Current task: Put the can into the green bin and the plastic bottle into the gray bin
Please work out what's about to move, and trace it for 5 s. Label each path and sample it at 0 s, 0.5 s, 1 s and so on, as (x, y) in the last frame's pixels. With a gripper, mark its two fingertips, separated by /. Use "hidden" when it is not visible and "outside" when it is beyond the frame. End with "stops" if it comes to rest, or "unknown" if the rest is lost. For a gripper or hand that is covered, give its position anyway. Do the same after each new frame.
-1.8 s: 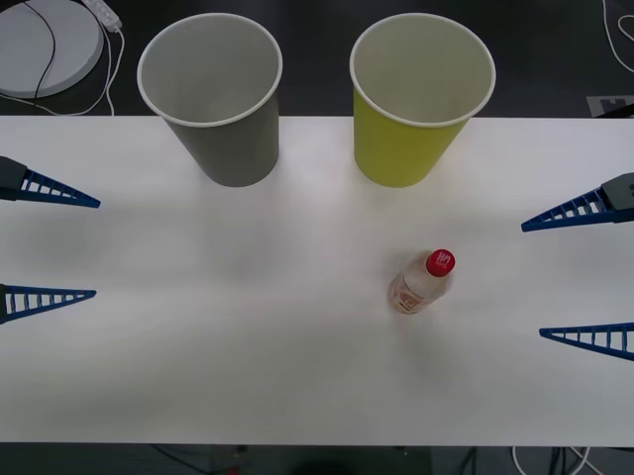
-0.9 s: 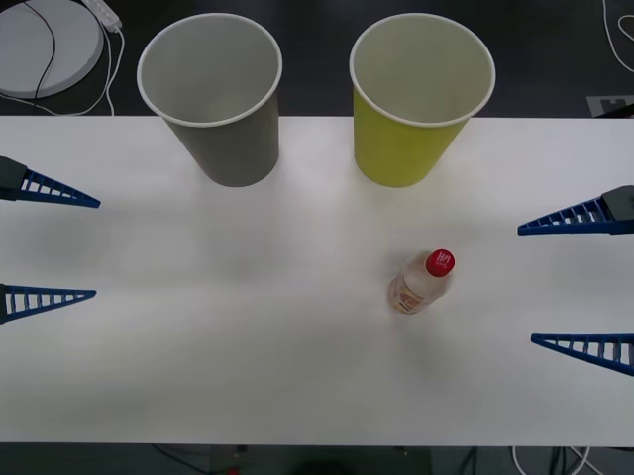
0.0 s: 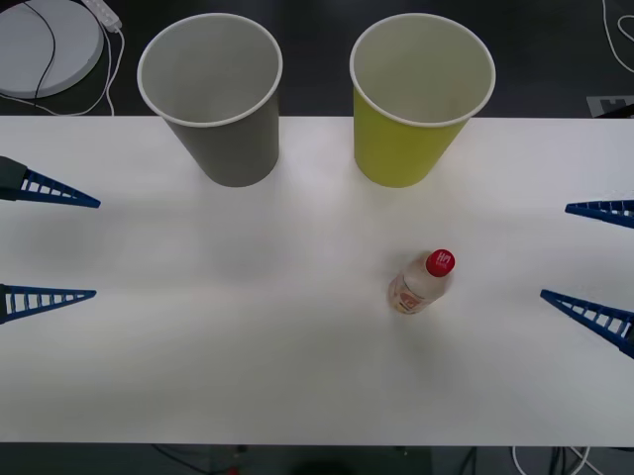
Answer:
robot's right gripper: (546, 292)/(569, 212) (549, 309)/(574, 238) (531, 320)/(558, 254) (501, 320)/(526, 259) (472, 315)/(495, 253) (447, 316)/(467, 253) (425, 313)/(445, 250) (408, 309)/(427, 248) (394, 311)/(411, 249) (396, 296)/(406, 262) (400, 285)/(404, 271)

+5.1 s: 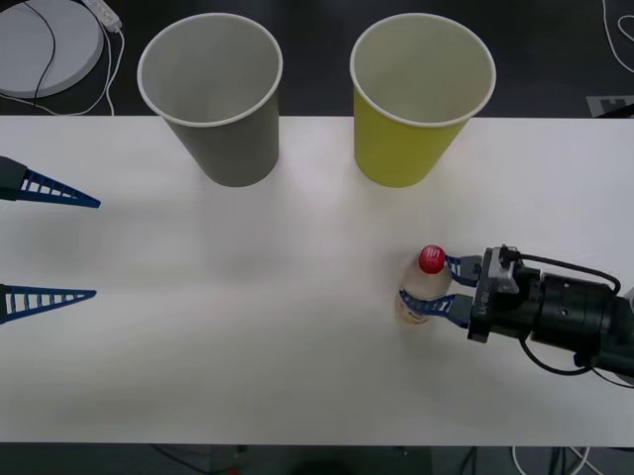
plastic bottle with red cap: (423, 286) (442, 277) (460, 264) (473, 249) (465, 234) (449, 213) (427, 185) (397, 141) (390, 98) (367, 65) (336, 34)
robot's right gripper: (401, 285)/(405, 271) (422, 274)/(427, 260) (437, 261)/(443, 247) (449, 244)/(456, 229) (435, 234)/(442, 217) (412, 212)/(421, 195) (396, 188)/(405, 170) (361, 145)/(369, 128) (348, 101)/(357, 84) (338, 62)/(347, 47) (303, 22)/(313, 10)

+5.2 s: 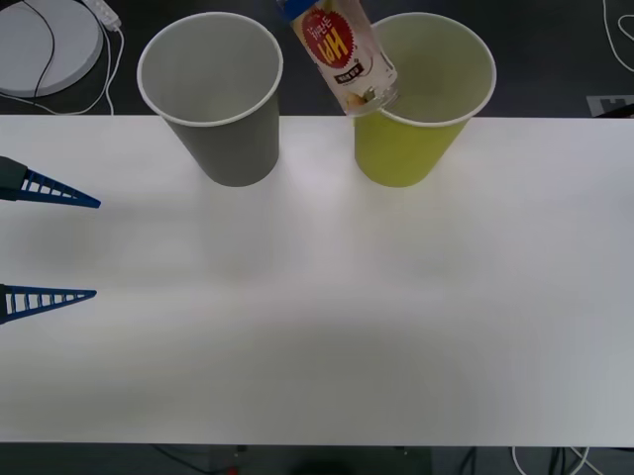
plastic bottle with red cap: (324, 22) (286, 3) (257, 0) (228, 0) (198, 0) (186, 0) (214, 100) (239, 107) (231, 102) stops
robot's right gripper: (287, 9)/outside outside outside outside outside outside outside outside outside outside (253, 8)/outside

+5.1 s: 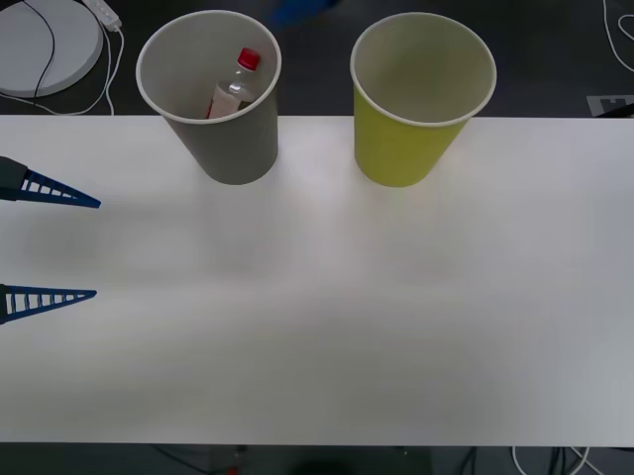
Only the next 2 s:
robot's right gripper: (278, 20)/outside (364, 64)/(390, 11) (429, 117)/(444, 52) (497, 187)/(500, 107) (536, 253)/(538, 163)

